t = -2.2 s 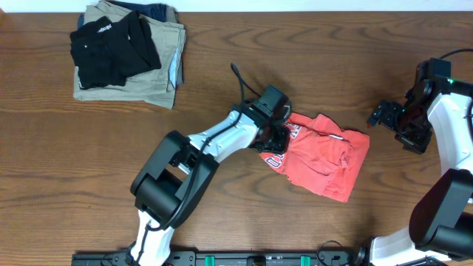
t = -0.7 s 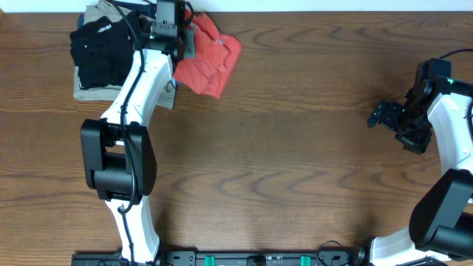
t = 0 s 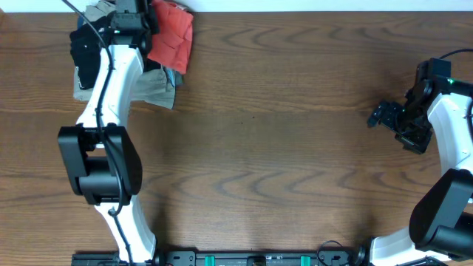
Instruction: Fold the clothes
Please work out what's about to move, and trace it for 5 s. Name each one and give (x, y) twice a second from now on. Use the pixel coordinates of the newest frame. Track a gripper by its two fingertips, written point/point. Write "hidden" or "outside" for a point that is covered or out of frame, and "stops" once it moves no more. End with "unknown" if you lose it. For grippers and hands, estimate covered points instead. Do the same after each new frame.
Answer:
red t-shirt with lettering: (158, 35) (132, 35) (116, 38) (114, 40) (111, 42) stops
left gripper: (142, 18)/(146, 20) (105, 19)/(109, 21) (84, 24)/(89, 26) (80, 22)/(85, 23) (92, 19)/(107, 22) (86, 18)/(119, 16) (68, 25)/(105, 25) (102, 76)/(138, 79) (122, 141)/(161, 144) (125, 159)/(166, 163) (123, 168)/(165, 171)

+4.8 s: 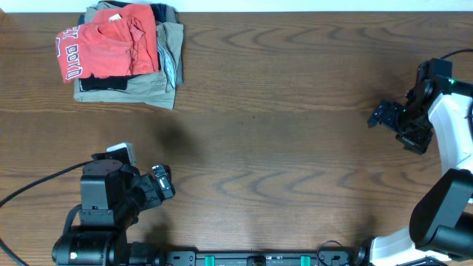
left gripper: (126, 163)/(166, 167) (120, 175)/(163, 176) (115, 188)/(159, 185) (114, 171)/(159, 165) (119, 156)/(162, 152) (122, 150)/(165, 149) stops

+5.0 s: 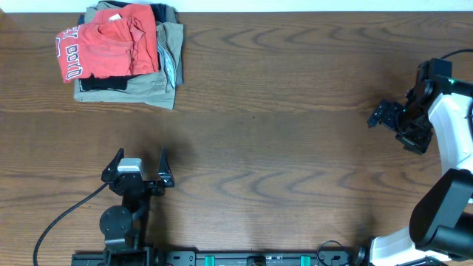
right gripper: (370, 125)/(405, 148) (383, 119)/(426, 134) (396, 114)/(447, 120) (409, 109)/(468, 106) (387, 120)/(441, 118) (365, 132)/(415, 129) (343, 144)/(388, 140) (341, 149)/(387, 145) stops

